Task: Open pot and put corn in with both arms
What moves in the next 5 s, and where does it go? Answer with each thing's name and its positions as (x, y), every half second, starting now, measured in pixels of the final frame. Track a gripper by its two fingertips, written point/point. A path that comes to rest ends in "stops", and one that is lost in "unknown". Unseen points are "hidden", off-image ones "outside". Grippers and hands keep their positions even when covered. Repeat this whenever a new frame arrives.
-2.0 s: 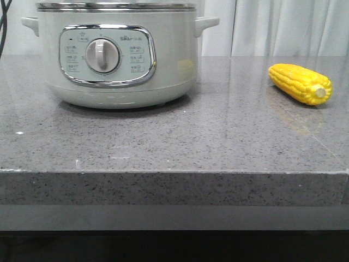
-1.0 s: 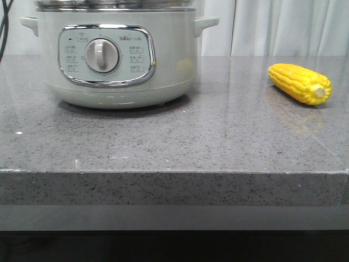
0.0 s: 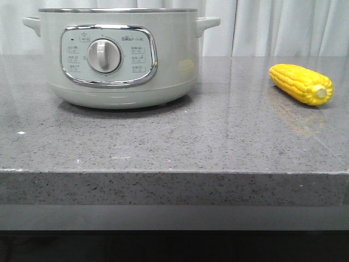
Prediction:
yellow corn cob: (300, 84) (300, 84) (300, 84) (300, 84) (299, 84) (300, 78) (303, 61) hidden hidden hidden (144, 1)
robot's right gripper: outside outside outside (302, 58)/(340, 61) (291, 79)/(320, 82) (293, 79)/(318, 81) (306, 23)/(332, 26) outside outside outside outside

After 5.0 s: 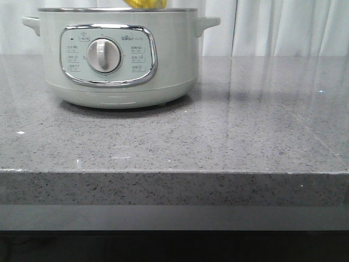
robot's right gripper: outside (139, 5)/(162, 11) outside outside outside outside outside stops

